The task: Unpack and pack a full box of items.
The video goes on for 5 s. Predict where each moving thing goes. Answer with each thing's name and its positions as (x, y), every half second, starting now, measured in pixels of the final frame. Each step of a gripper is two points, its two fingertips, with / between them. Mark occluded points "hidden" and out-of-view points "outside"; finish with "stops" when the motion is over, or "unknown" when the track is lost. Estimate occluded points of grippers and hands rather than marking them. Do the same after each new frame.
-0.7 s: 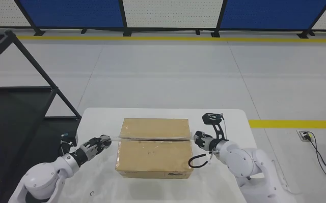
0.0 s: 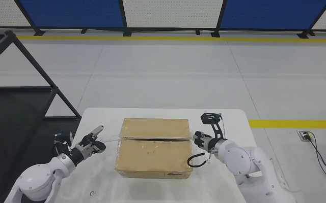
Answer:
robot's left gripper: (102, 145)/(102, 125) (101, 138)/(96, 123) (115, 130)/(115, 126) (124, 131)/(124, 131) (125, 132)/(125, 132) (127, 133)/(127, 133) (128, 132)/(128, 132) stops
robot's right gripper: (194, 136)/(194, 136) (193, 137)/(194, 137) (193, 137)/(193, 137) (192, 137)/(192, 137) (192, 137)/(192, 137) (188, 136)/(203, 136) (187, 132)/(213, 130) (174, 144)/(198, 132) (159, 140)/(169, 132) (162, 135)/(162, 134) (141, 137)/(141, 137)

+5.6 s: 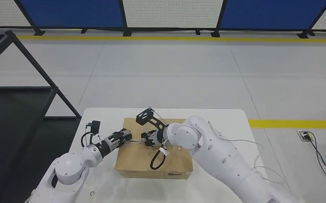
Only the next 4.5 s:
robot's left gripper: (130, 131)/(130, 131) (133, 132)/(133, 131) (133, 131)/(133, 131) (133, 131)/(133, 131) (133, 131)/(134, 131) (133, 129)/(133, 129) (127, 125)/(127, 125) (117, 124)/(117, 124) (114, 121)/(114, 121) (89, 114)/(79, 104)
robot's right gripper: (143, 139)/(143, 139) (151, 140)/(151, 140) (165, 141)/(166, 140) (177, 140)/(177, 140) (183, 137)/(183, 137) (182, 139)/(183, 139) (180, 136)/(180, 136) (173, 132)/(173, 132) (177, 128)/(178, 128) (205, 125)/(215, 120)

